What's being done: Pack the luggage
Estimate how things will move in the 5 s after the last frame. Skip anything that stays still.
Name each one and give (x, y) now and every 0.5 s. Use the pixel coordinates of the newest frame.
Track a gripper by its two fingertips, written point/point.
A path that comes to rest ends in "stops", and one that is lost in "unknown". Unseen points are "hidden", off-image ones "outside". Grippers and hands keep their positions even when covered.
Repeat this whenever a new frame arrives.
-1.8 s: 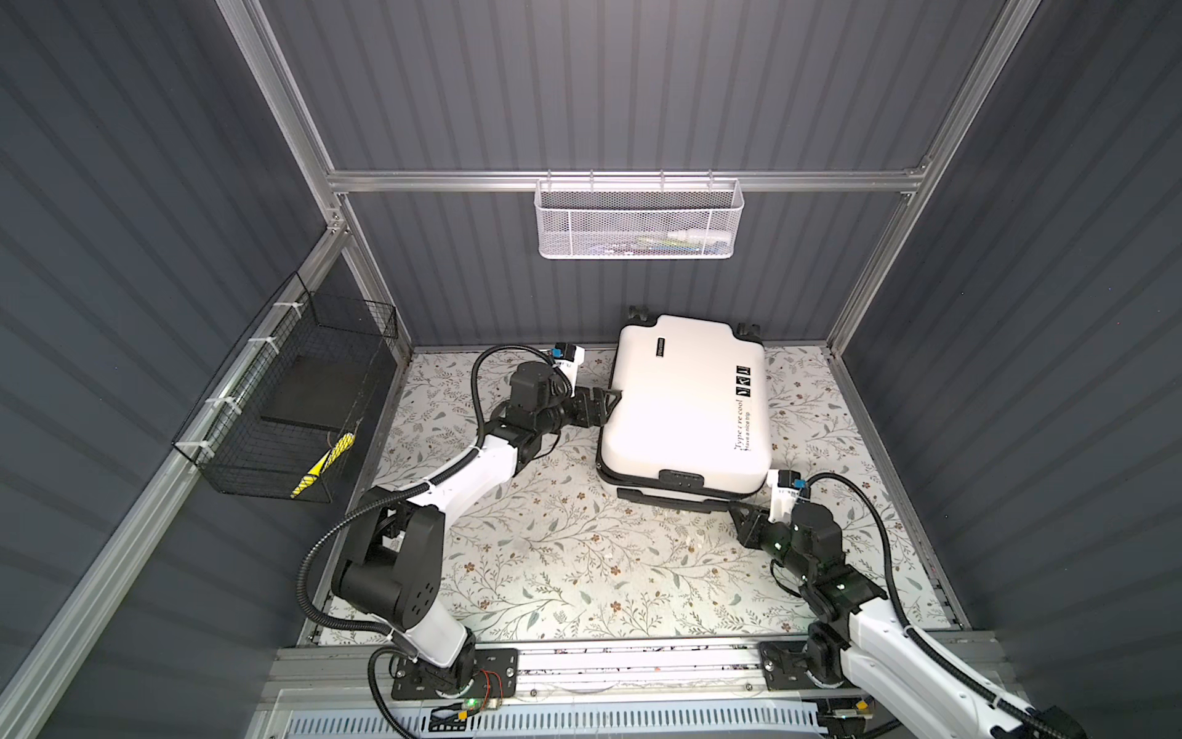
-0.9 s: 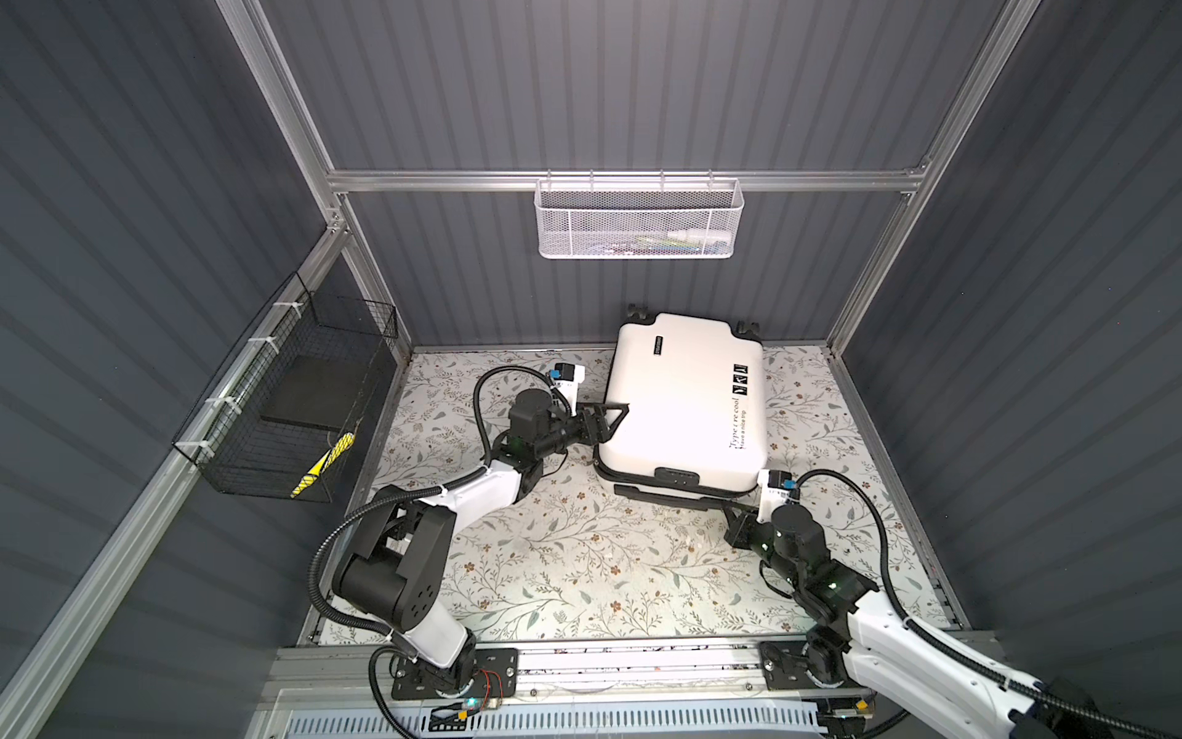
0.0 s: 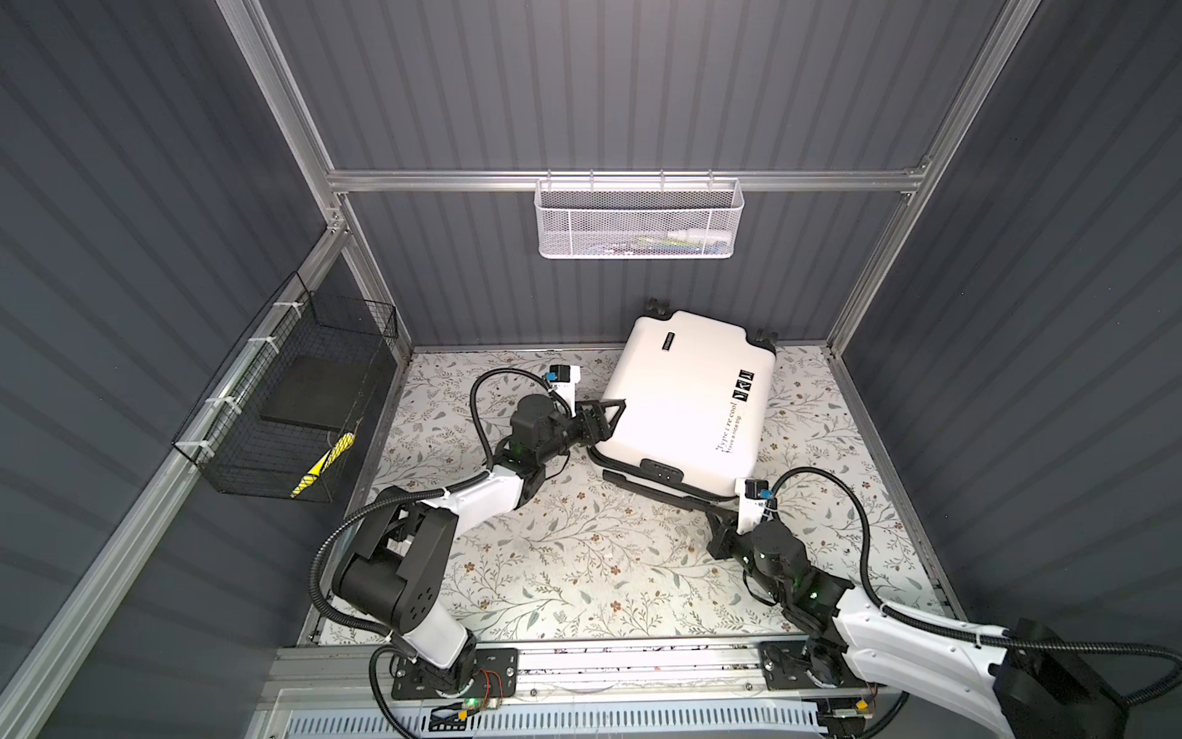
white hard-shell suitcase: (685, 406) (685, 406) (678, 402) (693, 406) (703, 406) (713, 408) (718, 410) (718, 410) (707, 408) (675, 410) (667, 412)
robot's left gripper: (601, 405)/(625, 406) (602, 404)/(622, 407) (589, 397)/(611, 399) (603, 401)/(619, 403) (605, 398)/(622, 399) (618, 406)/(637, 409) (613, 403)/(635, 407) (604, 394)/(627, 396) (620, 392)/(635, 395) (596, 416)/(610, 418) (567, 381)/(597, 381)
robot's right gripper: (705, 508)/(707, 508) (701, 511)/(703, 510) (681, 502)/(683, 502) (695, 510)/(696, 510) (692, 506)/(693, 505) (711, 509)/(717, 509) (757, 482)/(782, 486) (852, 424)/(868, 452) (798, 382)/(810, 404) (728, 361)/(743, 377) (767, 438)/(784, 457)

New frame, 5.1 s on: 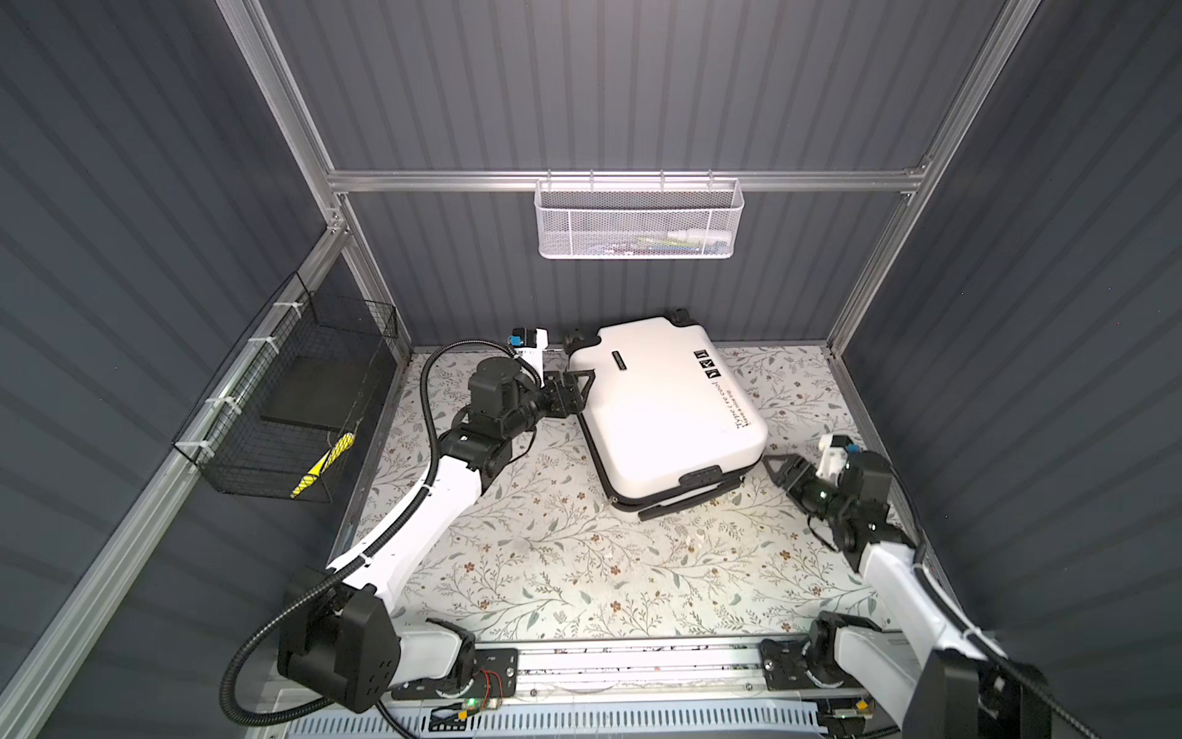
robot's left gripper: (561, 375)/(593, 375) (572, 389)/(606, 391) (578, 391)/(613, 393) (583, 384)/(617, 387) (585, 385)/(619, 388) (584, 402)/(617, 406) (588, 405)/(619, 407) (583, 403)/(615, 404) (563, 408)/(592, 406) (576, 410)/(591, 410) (578, 406)/(592, 406)
robot's right gripper: (764, 458)/(780, 475) (741, 485)/(756, 491) (739, 481)/(753, 486) (733, 480)/(742, 483) (737, 477)/(739, 478) (741, 480)/(741, 481) (722, 490)/(722, 490) (697, 500)/(699, 500) (693, 499)/(694, 499) (693, 500)/(694, 500) (682, 498)/(683, 498)

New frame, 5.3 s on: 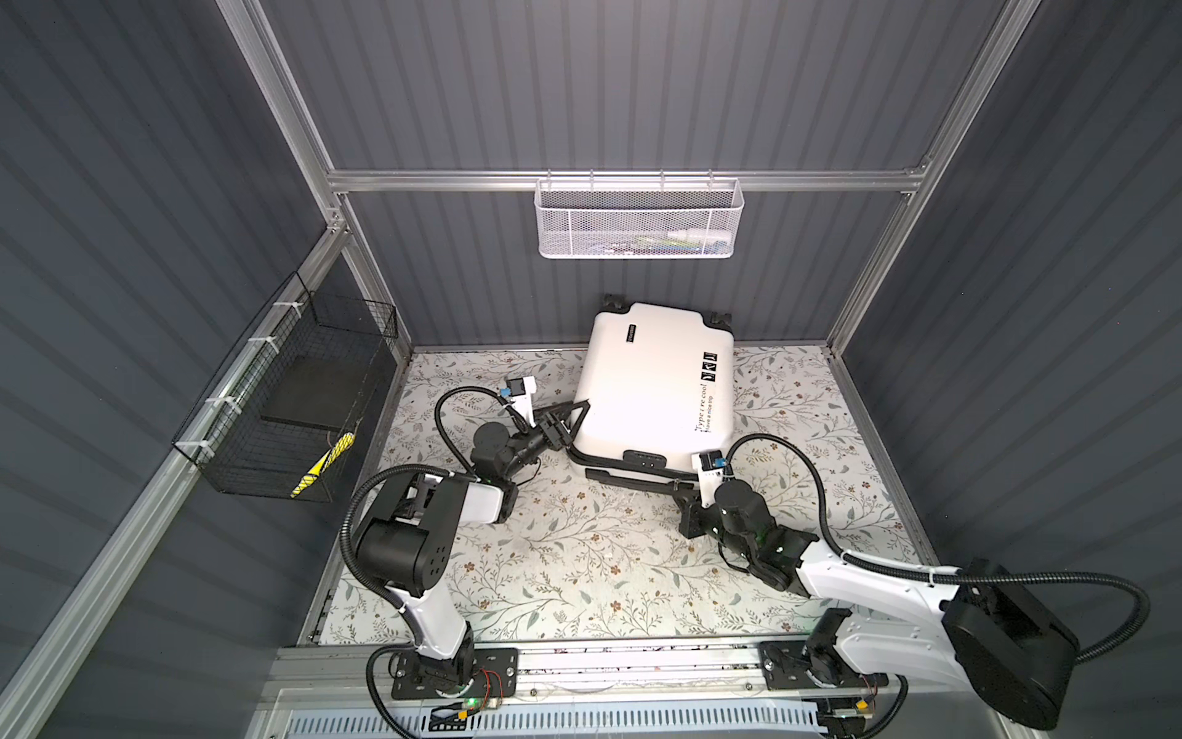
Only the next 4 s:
white hard-shell suitcase: (654, 394) (662, 398) (670, 403) (673, 406) stops
robot's left gripper: (577, 406)/(590, 406) (581, 411)/(593, 413) (594, 417)/(609, 418) (587, 432)/(606, 436) (592, 419)/(606, 423) (587, 416)/(603, 420) (546, 388)/(571, 386) (463, 437)/(508, 432) (465, 462)/(507, 460)
robot's right gripper: (671, 495)/(673, 494) (618, 491)/(620, 490) (593, 486)/(595, 486) (595, 495)/(596, 494) (591, 493)/(592, 492) (571, 478)/(577, 476) (621, 436)/(656, 425) (811, 399)/(857, 426) (786, 459)/(832, 474)

